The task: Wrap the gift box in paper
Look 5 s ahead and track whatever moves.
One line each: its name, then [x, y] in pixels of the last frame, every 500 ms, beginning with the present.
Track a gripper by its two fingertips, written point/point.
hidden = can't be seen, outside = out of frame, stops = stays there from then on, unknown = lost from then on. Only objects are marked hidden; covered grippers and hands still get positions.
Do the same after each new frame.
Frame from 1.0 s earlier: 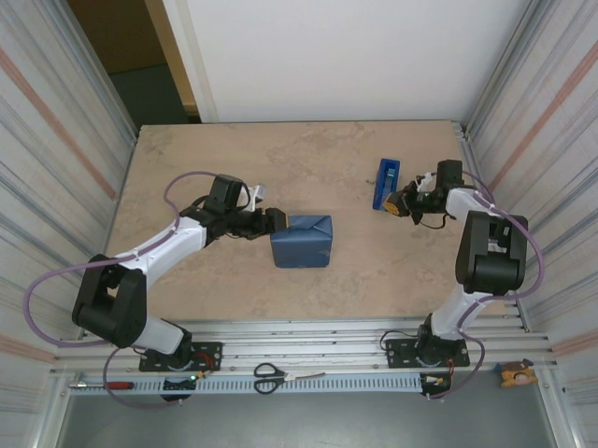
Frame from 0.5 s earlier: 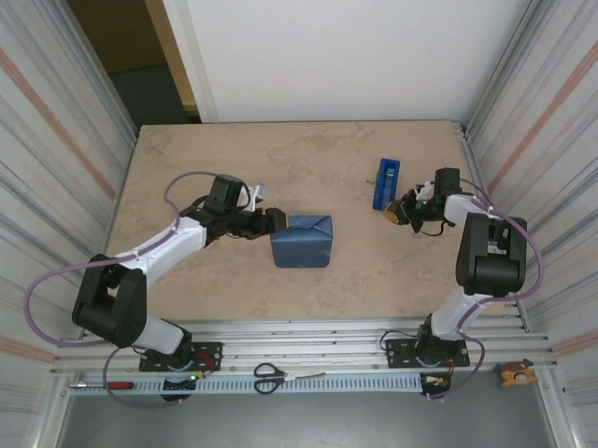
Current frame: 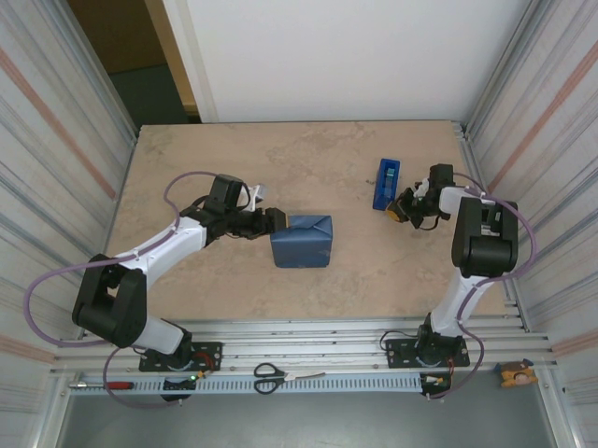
robot's left gripper: [275, 229]/[288, 225] [275, 229]/[288, 225] [276, 229]/[289, 226] [276, 229]/[290, 226] [276, 229]/[290, 226] [276, 229]/[290, 226] [273, 223]/[287, 219] [294, 208]/[294, 208] [302, 221]/[303, 221] stops
robot's right gripper: [387, 212]/[387, 212] [390, 220]/[390, 220] [350, 194]/[350, 195] [308, 212]/[309, 212] [302, 224]/[302, 224] [304, 234]/[305, 234] [305, 236]/[305, 236] [305, 235]/[305, 235] [304, 235]/[305, 235] [304, 234]/[305, 234] [303, 229]/[312, 233]

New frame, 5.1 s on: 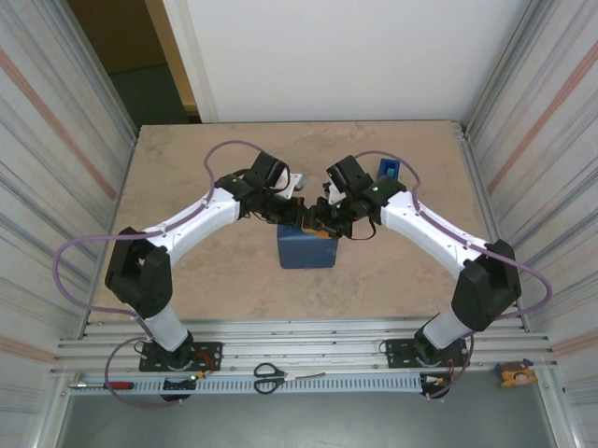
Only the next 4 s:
blue wrapped gift box: [307, 242] [310, 243] [310, 243] [310, 243] [310, 241] [301, 222] [295, 210] stops
robot's left gripper: [307, 222]/[308, 222] [311, 222]/[311, 222] [311, 223]/[311, 223] [310, 222]/[311, 222] [309, 219]/[309, 219] [296, 183]/[301, 183] [234, 190]/[256, 194] [173, 231]/[205, 229] [185, 214]/[216, 216]
robot's right gripper: [305, 228]/[314, 232] [315, 221]/[315, 222] [310, 234]/[311, 234] [306, 232]/[306, 232] [318, 221]/[321, 222] [377, 211]/[385, 216] [406, 219]/[439, 226] [399, 213]/[429, 216] [402, 206]/[432, 210]

